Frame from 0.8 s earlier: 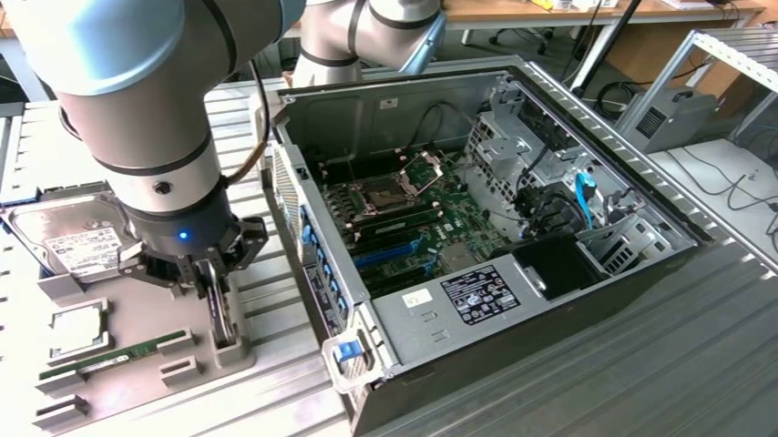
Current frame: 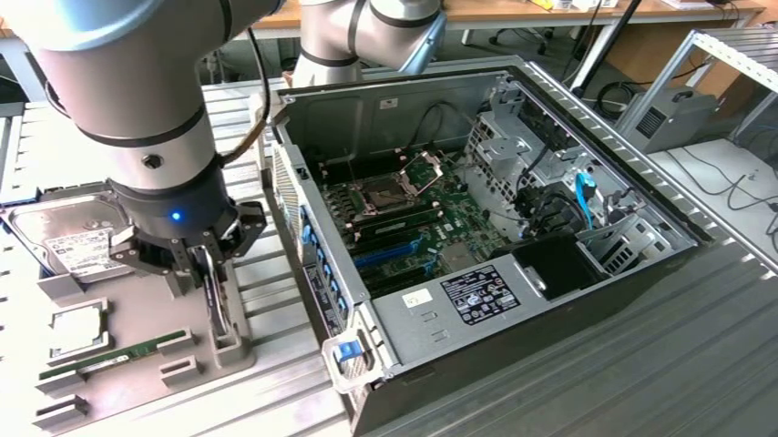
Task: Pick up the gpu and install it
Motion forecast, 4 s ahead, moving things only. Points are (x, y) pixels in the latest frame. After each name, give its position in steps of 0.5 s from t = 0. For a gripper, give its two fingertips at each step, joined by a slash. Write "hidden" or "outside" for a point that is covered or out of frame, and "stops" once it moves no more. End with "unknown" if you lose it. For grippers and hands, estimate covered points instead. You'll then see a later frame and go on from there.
graphics card: (213, 288) (209, 277) (205, 266) (202, 255) (198, 244) (194, 233) (190, 220) (185, 207) (181, 194)
black two-finger gripper: (199, 285)/(225, 280) (195, 275)/(221, 270) (190, 264)/(217, 259) (186, 254)/(214, 249) (181, 243)/(210, 237) (177, 231)/(206, 225) (172, 218)/(202, 212) (167, 204)/(198, 198) (162, 191)/(194, 185)

